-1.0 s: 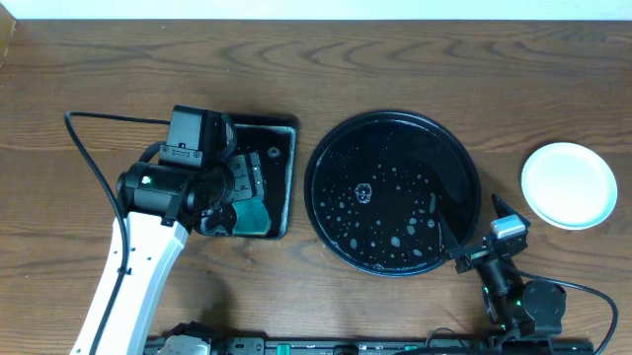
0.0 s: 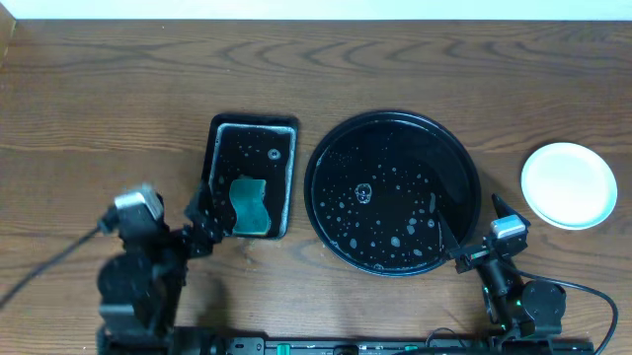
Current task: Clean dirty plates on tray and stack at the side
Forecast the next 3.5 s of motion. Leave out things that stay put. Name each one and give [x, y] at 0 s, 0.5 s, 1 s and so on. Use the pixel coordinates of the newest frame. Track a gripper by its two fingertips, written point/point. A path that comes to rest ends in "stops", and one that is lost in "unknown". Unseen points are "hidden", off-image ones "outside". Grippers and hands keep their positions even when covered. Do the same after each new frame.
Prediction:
robot's left gripper: [161, 193]/[205, 183] [172, 201]/[213, 196] [183, 202]/[222, 197] stops

